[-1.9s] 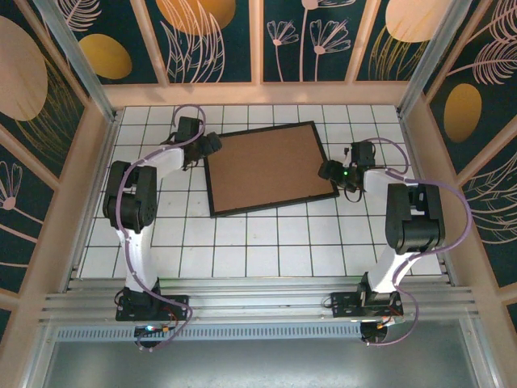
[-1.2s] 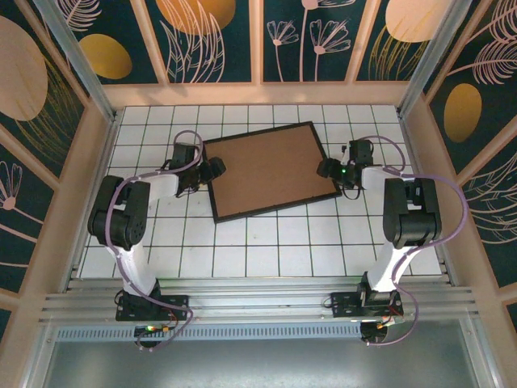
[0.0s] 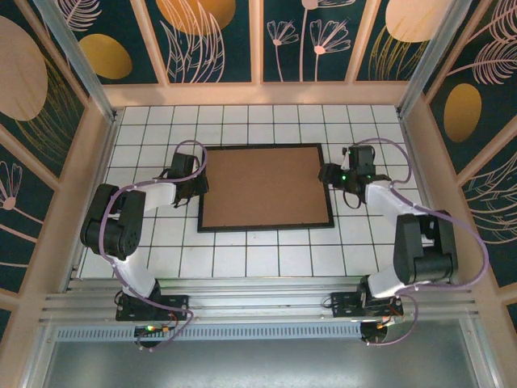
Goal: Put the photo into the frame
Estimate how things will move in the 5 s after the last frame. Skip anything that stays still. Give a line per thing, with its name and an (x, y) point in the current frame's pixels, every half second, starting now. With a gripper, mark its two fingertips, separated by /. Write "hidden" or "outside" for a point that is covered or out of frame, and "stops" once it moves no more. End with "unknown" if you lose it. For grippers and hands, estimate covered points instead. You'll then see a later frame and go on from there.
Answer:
black picture frame with brown backing: (264, 188) (264, 188) (264, 188) (263, 192) (262, 196) stops
robot's right gripper: (323, 174)/(336, 179) (325, 164)/(333, 166) (321, 166)/(326, 168) (321, 166)/(325, 167) (321, 178)/(325, 179) (324, 170)/(329, 172) (323, 176)/(328, 178) (321, 176)/(326, 178) (319, 176)/(325, 178) (317, 176)/(324, 177) (321, 178)/(331, 180)

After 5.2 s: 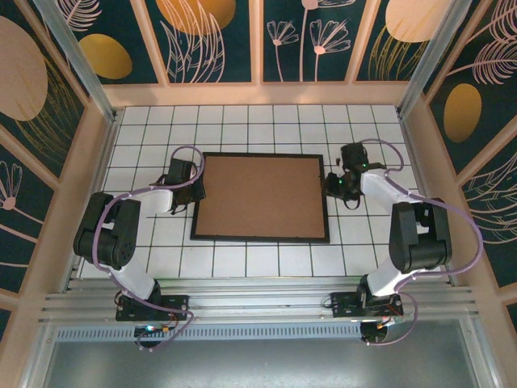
robot's left gripper: (197, 191)/(201, 190) (197, 191)/(201, 190) (197, 191)/(201, 190) (197, 191)/(201, 190) (196, 192)/(200, 191) (197, 193)/(201, 192) (196, 193)/(205, 190) (194, 178)/(201, 176) (198, 178)/(204, 177) stops
robot's right gripper: (326, 191)/(334, 193) (325, 208)/(331, 210) (323, 208)/(329, 210) (319, 208)/(326, 209) (320, 206)/(330, 207) (319, 184)/(329, 187) (324, 186)/(329, 188) stops

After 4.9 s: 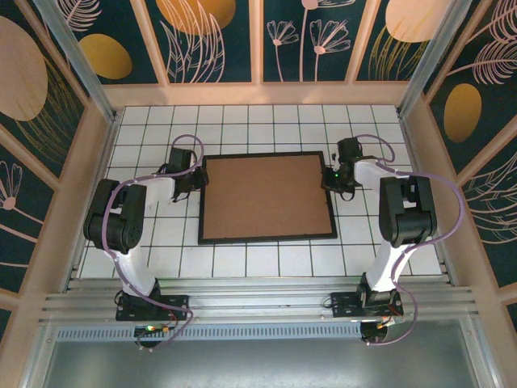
robot's left gripper: (200, 180)/(206, 178) (202, 180)/(210, 178) (200, 180)/(209, 178) (193, 187)/(202, 184) (194, 217)/(201, 215) (198, 218)/(205, 216) (202, 217)/(209, 215) (197, 214)/(209, 211) (189, 194)/(203, 189) (201, 197)/(215, 192) (213, 218)/(227, 214)
robot's right gripper: (325, 186)/(329, 187) (325, 186)/(329, 187) (326, 186)/(329, 187) (326, 186)/(330, 186) (326, 185)/(330, 186) (326, 185)/(330, 186) (326, 184)/(330, 185) (327, 183)/(331, 184) (326, 175)/(340, 179) (317, 177)/(331, 183) (309, 150)/(321, 156)

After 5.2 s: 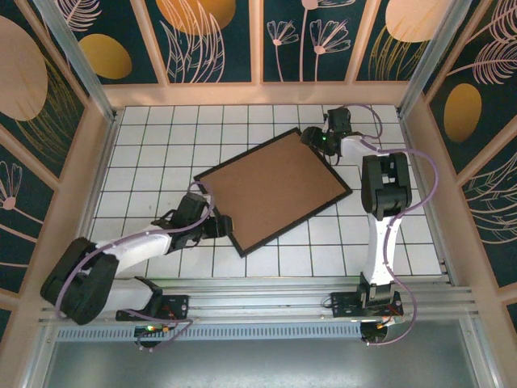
black picture frame with brown backing: (271, 189) (271, 189) (271, 189) (269, 192) (266, 204) (269, 200) stops
robot's left gripper: (214, 226)/(230, 224) (192, 161)/(218, 155) (220, 148)/(243, 149) (226, 160)/(242, 162) (213, 200)/(219, 200) (217, 209)/(229, 207) (213, 185)/(226, 183) (217, 185)/(223, 184) stops
robot's right gripper: (305, 138)/(319, 145) (327, 165)/(350, 175) (311, 199)/(332, 209) (310, 197)/(329, 209) (310, 186)/(324, 196) (303, 163)/(315, 168) (309, 159)/(322, 165) (313, 161)/(325, 166) (310, 161)/(317, 163) stops

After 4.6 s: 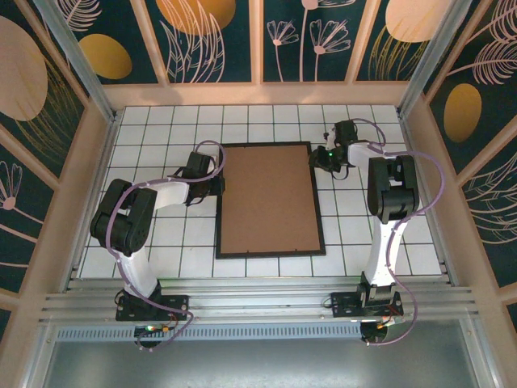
robot's right gripper: (310, 163)/(315, 165) (307, 163)/(315, 165) (305, 164)/(316, 165) (313, 170)/(326, 173) (316, 193)/(324, 195) (313, 194)/(320, 195) (308, 194)/(317, 195) (306, 194)/(318, 195) (315, 209)/(324, 210) (316, 225)/(322, 226) (313, 226)/(318, 227)

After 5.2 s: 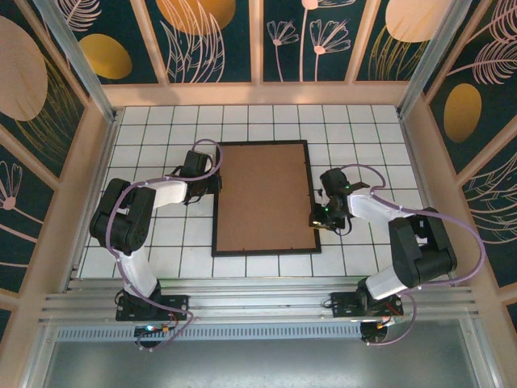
robot's left gripper: (215, 183)/(219, 183) (215, 183)/(219, 183) (215, 183)/(219, 183) (217, 183)/(221, 182) (216, 184)/(224, 183) (211, 166)/(220, 165) (216, 168)/(220, 167) (218, 168)/(222, 167) (219, 169)/(223, 169) (218, 170)/(224, 169) (217, 171)/(227, 170)
robot's right gripper: (312, 226)/(318, 227) (309, 227)/(318, 227) (311, 193)/(323, 196) (308, 178)/(317, 181) (312, 182)/(316, 184) stops

